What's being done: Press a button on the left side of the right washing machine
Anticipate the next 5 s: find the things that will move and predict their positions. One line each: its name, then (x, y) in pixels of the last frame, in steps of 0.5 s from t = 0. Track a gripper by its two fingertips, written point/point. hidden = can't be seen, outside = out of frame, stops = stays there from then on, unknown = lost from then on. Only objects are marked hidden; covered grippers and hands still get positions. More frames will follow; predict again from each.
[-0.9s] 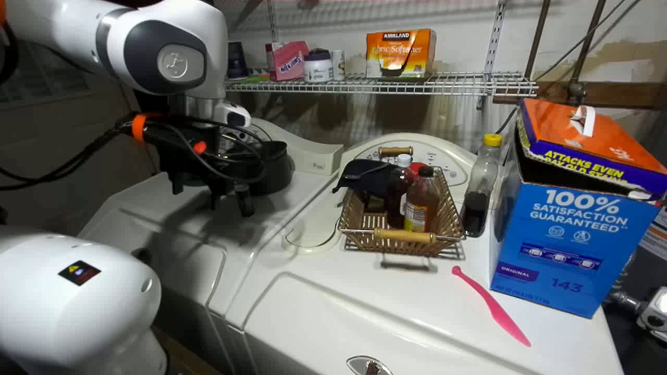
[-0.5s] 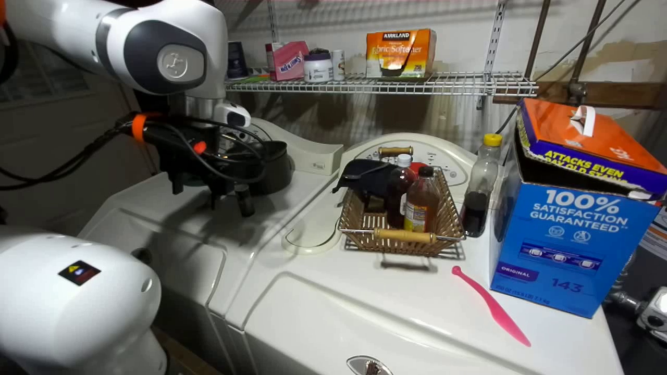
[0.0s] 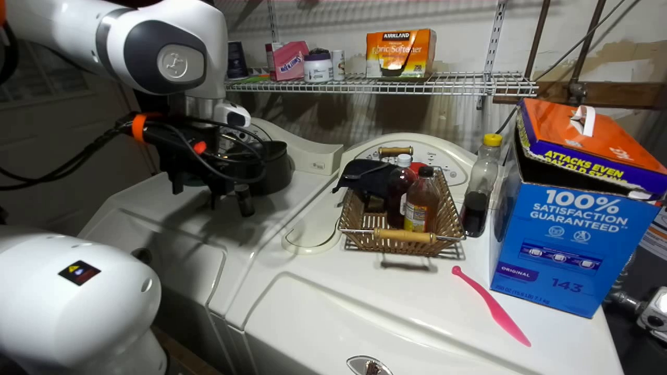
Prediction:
gripper: (217, 208)/(182, 194) (234, 200)/(198, 189) (282, 155)/(245, 150) (311, 117)/(278, 118) (331, 128)/(302, 128) (339, 145)/(311, 145) (339, 145)/(314, 145) (344, 157)/(333, 156) (346, 156)/(345, 156) (354, 158)/(354, 158) (359, 161)/(359, 161)

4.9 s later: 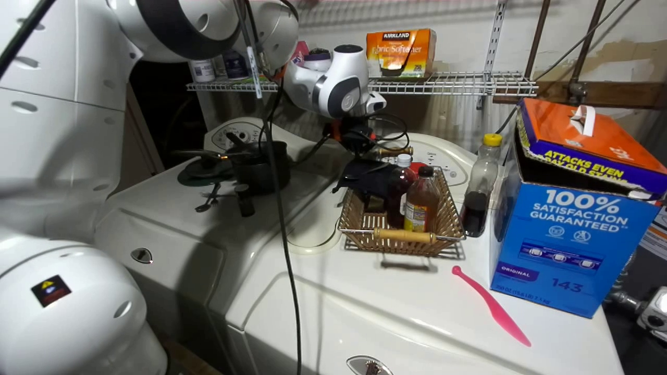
gripper: (359, 161)/(359, 160) (361, 165)/(361, 165) (363, 167)/(363, 167) (365, 166)/(364, 166) (364, 166)/(364, 166) (364, 166)/(364, 166) (365, 166)/(365, 166) (363, 166)/(362, 166) (351, 163)/(351, 163) (358, 155)/(346, 153) (374, 129)/(348, 130)

